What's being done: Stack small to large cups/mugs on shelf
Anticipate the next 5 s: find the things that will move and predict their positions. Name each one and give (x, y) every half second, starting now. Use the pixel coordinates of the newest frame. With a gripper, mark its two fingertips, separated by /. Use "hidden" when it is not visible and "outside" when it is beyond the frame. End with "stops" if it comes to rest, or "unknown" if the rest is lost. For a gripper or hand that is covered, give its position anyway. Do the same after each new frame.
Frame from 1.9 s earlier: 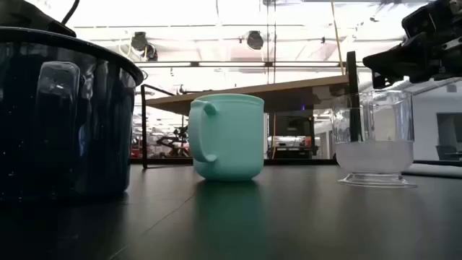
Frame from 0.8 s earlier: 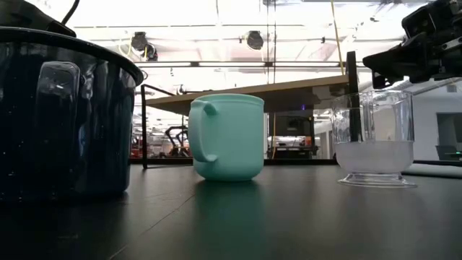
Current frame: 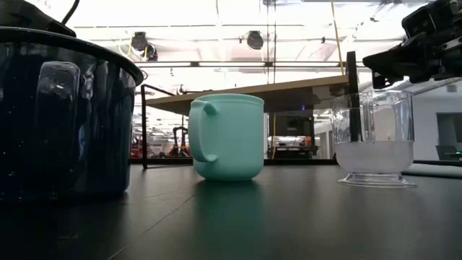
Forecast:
right gripper: (363, 62)/(364, 60) (363, 62)/(364, 60) (363, 62)/(364, 60) (363, 62)/(364, 60) (363, 61)/(364, 59) (363, 61)/(363, 59) (362, 61)/(363, 58) (369, 46)/(370, 44) (378, 25)/(380, 22) outside outside

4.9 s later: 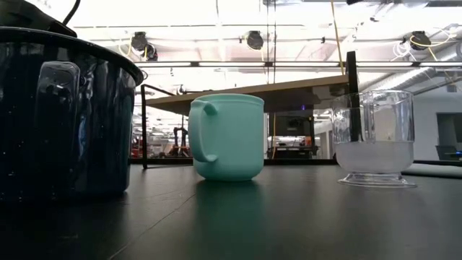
right gripper: outside (372, 19)/(376, 24) (380, 20)/(386, 33) (379, 21)/(385, 44) (386, 53)/(399, 55) (384, 63)/(410, 57) (381, 70)/(418, 63) (383, 91)/(422, 86) (383, 101)/(422, 97) (386, 109)/(420, 106) (390, 116)/(419, 115)

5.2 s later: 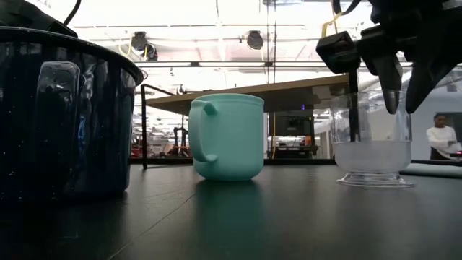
clear plastic footed cup: (372, 138) (360, 125) (356, 96) (362, 57) (380, 35) (380, 39) (354, 35) (331, 32) (313, 34) (295, 35) (288, 45)
right gripper: (392, 114)/(409, 113) (393, 101)/(401, 101) (386, 68)/(392, 68) (386, 27)/(392, 27) (405, 2)/(410, 2) (405, 7)/(410, 7) (366, 10)/(371, 10) (332, 12)/(337, 12) (316, 12)/(321, 13) (300, 12)/(304, 14) (292, 24)/(295, 26)

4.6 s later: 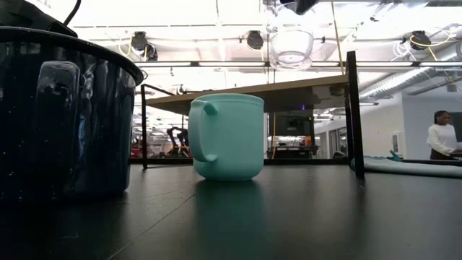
clear plastic footed cup: (291, 35) (288, 48) (284, 59) (280, 63) (273, 70) stops
right gripper: (297, 12)/(300, 14) (291, 28)/(293, 29) (285, 41)/(287, 42) (280, 46)/(283, 48) (272, 55)/(274, 57) (268, 59)/(269, 61) (276, 56)/(268, 61) (286, 50)/(267, 59) (288, 39)/(266, 46) (294, 29)/(273, 33) (305, 14)/(287, 13)

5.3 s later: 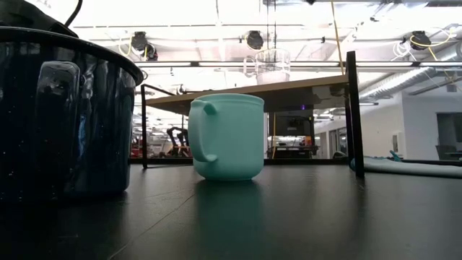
right gripper: (311, 4)/(295, 0) (382, 3)/(368, 0) (412, 22)/(394, 12) (420, 44)/(397, 27) (417, 46)/(393, 30) (411, 43)/(389, 29) (406, 40)/(384, 29) (404, 38)/(383, 27) (404, 36)/(384, 24) stops
left gripper: (108, 68)/(106, 70) (108, 68)/(106, 70) (110, 67)/(108, 69) (113, 64)/(111, 66) (116, 59)/(114, 61) (119, 53)/(117, 56) (122, 47)/(120, 51) (123, 47)/(121, 51) (118, 57)/(116, 60) (123, 48)/(121, 50) (139, 21)/(136, 22)

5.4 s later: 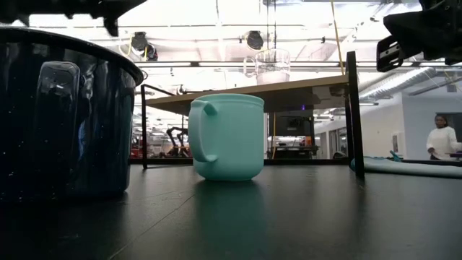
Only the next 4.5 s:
left gripper: (152, 0)/(149, 0) (193, 0)/(191, 0) (219, 7)/(217, 12) (240, 0)/(237, 0) (255, 5)/(253, 8) (263, 7)/(260, 11) (270, 10)/(267, 14) (283, 7)/(281, 12) (291, 10)/(288, 14) (288, 22)/(285, 26)

